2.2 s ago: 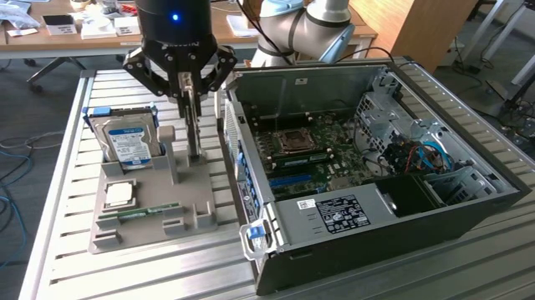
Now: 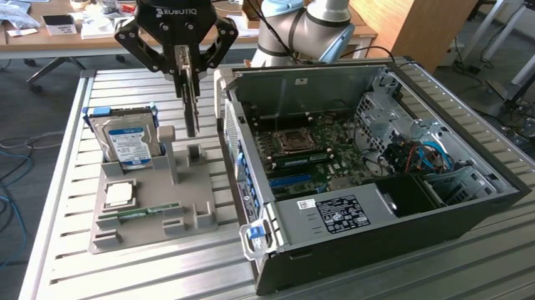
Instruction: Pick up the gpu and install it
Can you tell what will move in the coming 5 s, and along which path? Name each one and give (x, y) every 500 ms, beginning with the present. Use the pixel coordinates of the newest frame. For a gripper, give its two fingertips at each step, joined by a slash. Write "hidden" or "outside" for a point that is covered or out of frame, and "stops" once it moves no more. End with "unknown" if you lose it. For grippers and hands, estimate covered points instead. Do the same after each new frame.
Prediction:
graphics card: (187, 91) (190, 91) (192, 90) (195, 90) (197, 90) (200, 90) (203, 89) (205, 89) (208, 88) (211, 88) (213, 88)
gripper: (194, 95)/(181, 96) (195, 95)/(182, 96) (197, 94)/(184, 96) (200, 94)/(187, 95) (203, 94)/(190, 95) (206, 93)/(194, 94) (209, 93)/(196, 94) (211, 92)/(198, 93) (213, 92)/(200, 93) (215, 91)/(203, 93) (218, 91)/(205, 92)

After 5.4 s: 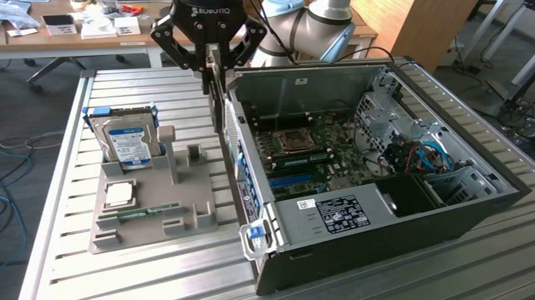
graphics card: (216, 88) (219, 87) (222, 87) (226, 87) (230, 87) (234, 87) (240, 86) (245, 86) (250, 86) (255, 85) (259, 85)
gripper: (220, 91)/(207, 92) (223, 90)/(210, 92) (225, 90)/(213, 91) (228, 90)/(216, 91) (233, 89)/(221, 90) (238, 88)/(226, 90) (243, 88)/(232, 89) (248, 87)/(236, 88) (252, 87)/(241, 88) (257, 86)/(245, 87) (261, 86)/(249, 87)

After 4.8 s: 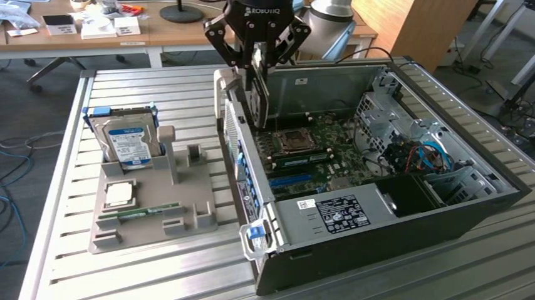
graphics card: (257, 85) (261, 85) (265, 85) (270, 85) (274, 84) (278, 84) (282, 84) (285, 84) (288, 84) stops
gripper: (259, 86)/(247, 87) (263, 85)/(252, 86) (268, 85)/(257, 86) (273, 84)/(261, 85) (277, 84)/(266, 85) (281, 83)/(270, 84) (286, 83)/(274, 84) (289, 82)/(278, 83) (293, 82)/(282, 83) stops

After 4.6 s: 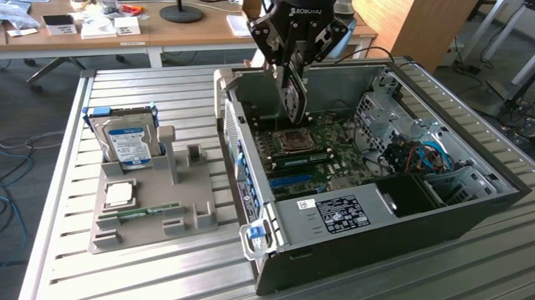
graphics card: (291, 83) (292, 83) (293, 83) (297, 82) (300, 82) (303, 82) (304, 82) (305, 82) (305, 82) (308, 82) (309, 81)
gripper: (293, 82)/(282, 83) (294, 82)/(283, 83) (296, 81)/(285, 82) (299, 81)/(288, 82) (302, 81)/(291, 82) (305, 80)/(294, 81) (307, 80)/(296, 81) (307, 80)/(296, 81) (307, 80)/(296, 81) (309, 80)/(299, 81) (312, 79)/(301, 80)

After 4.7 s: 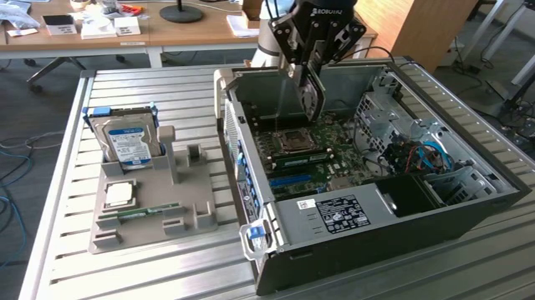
graphics card: (308, 82) (310, 81) (312, 81) (313, 81) (314, 81) (316, 81) (318, 81) (321, 81) (325, 81) (329, 81) (333, 80)
gripper: (310, 80)/(300, 81) (313, 79)/(302, 80) (314, 79)/(304, 80) (315, 79)/(305, 80) (317, 79)/(306, 80) (318, 79)/(308, 80) (320, 78)/(310, 79) (323, 78)/(312, 79) (327, 78)/(316, 79) (332, 77)/(321, 78) (337, 77)/(327, 77)

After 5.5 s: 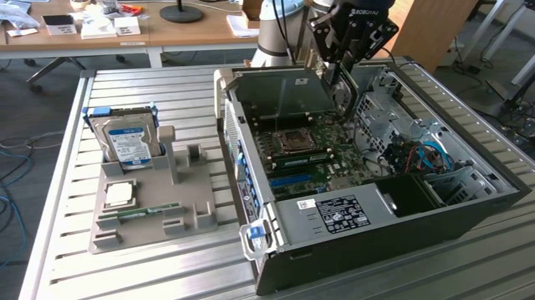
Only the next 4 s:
graphics card: (338, 80) (342, 79) (346, 79) (348, 79) (348, 79) (350, 79) (351, 78) stops
gripper: (343, 76)/(333, 77) (348, 75)/(338, 76) (351, 75)/(342, 76) (353, 75)/(343, 76) (353, 75)/(344, 76) (355, 74)/(345, 75) (356, 74)/(346, 75) (358, 74)/(348, 75) (361, 74)/(351, 75)

